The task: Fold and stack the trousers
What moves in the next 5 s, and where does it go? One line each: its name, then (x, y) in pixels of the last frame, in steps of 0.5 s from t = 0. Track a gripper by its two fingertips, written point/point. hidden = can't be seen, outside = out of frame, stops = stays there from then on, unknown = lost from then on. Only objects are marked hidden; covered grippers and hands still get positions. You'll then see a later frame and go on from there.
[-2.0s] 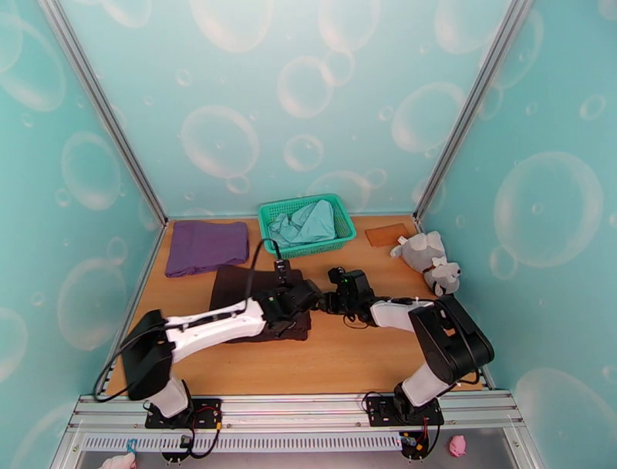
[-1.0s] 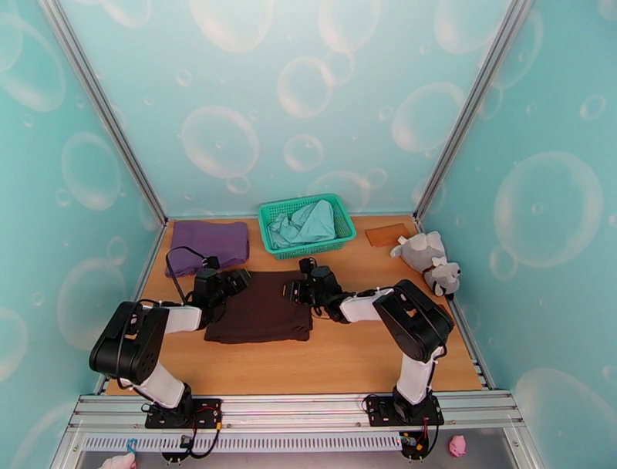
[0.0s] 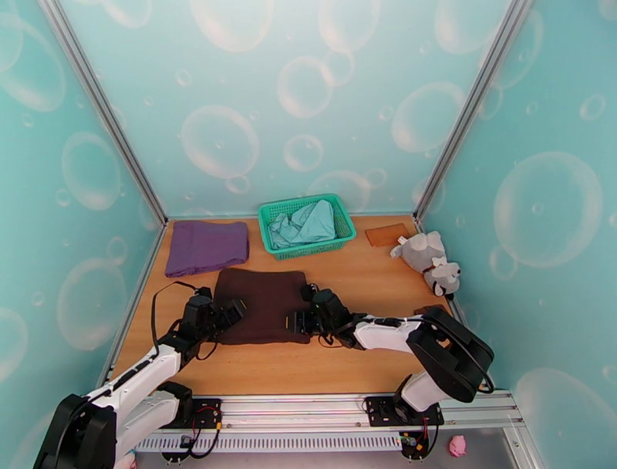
dark brown trousers: (260, 307) (261, 308) (261, 309) (261, 309) (261, 309) (261, 309) (262, 309) (262, 309) (269, 306) (260, 290) (230, 270)
left gripper: (240, 301)/(246, 313) (238, 292)/(244, 303) (237, 259)/(243, 270) (231, 256)/(237, 268) (225, 254)/(232, 265) (228, 262)/(234, 274) (237, 278)/(241, 289) (246, 293)/(248, 305) (249, 295)/(250, 304) (245, 272)/(246, 280) (231, 253)/(232, 260)
right gripper: (285, 329)/(286, 317) (288, 319)/(289, 307) (283, 287)/(283, 274) (286, 286)/(286, 274) (288, 285)/(288, 273) (289, 290)/(289, 278) (290, 298)/(289, 286) (290, 306)/(289, 294) (292, 306)/(291, 294) (297, 310)/(296, 297) (298, 310)/(297, 297)

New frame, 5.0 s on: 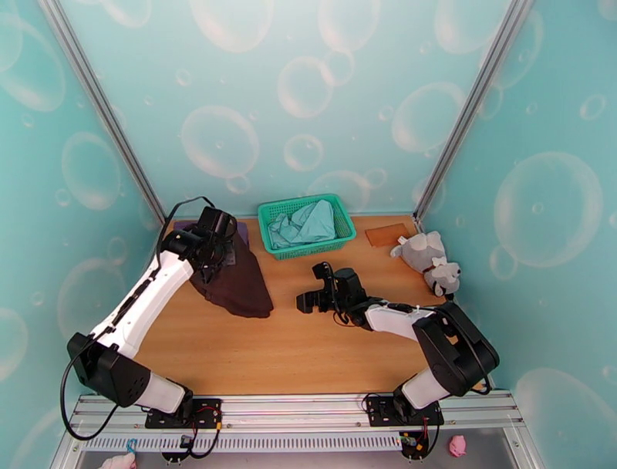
dark brown trousers: (230, 270) (230, 247) (239, 236) (232, 225) (217, 233) (210, 246) (200, 244) stops
left gripper: (231, 253)/(232, 260) (234, 228)/(235, 235) (243, 210)/(244, 217) (231, 202)/(232, 209) (202, 207)/(203, 215) (189, 231)/(191, 237) (178, 219)/(182, 229) (200, 224)/(204, 234) (227, 235)/(229, 244) (252, 228)/(255, 239) (243, 222)/(247, 233)
right gripper: (298, 310)/(297, 297) (298, 310)/(297, 297) (298, 312)/(297, 300) (295, 311)/(294, 299) (290, 305)/(289, 293) (284, 300)/(283, 289) (283, 301)/(282, 290) (282, 303)/(280, 291) stops

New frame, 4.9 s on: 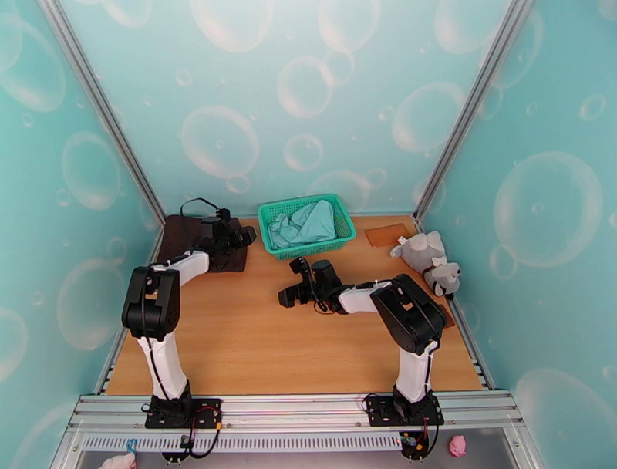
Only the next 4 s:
left gripper: (253, 228)/(255, 239) (205, 199)/(211, 209) (205, 202)/(211, 213) (195, 231)/(206, 240) (173, 270)/(202, 269) (162, 282)/(202, 275) (162, 279)/(202, 269) stops
right gripper: (281, 305)/(279, 293) (281, 305)/(279, 293) (282, 308)/(280, 296) (314, 298)/(317, 287) (362, 290)/(370, 279) (376, 285)/(397, 279) (370, 279)/(408, 281) (370, 275)/(410, 279) (370, 272)/(410, 275)

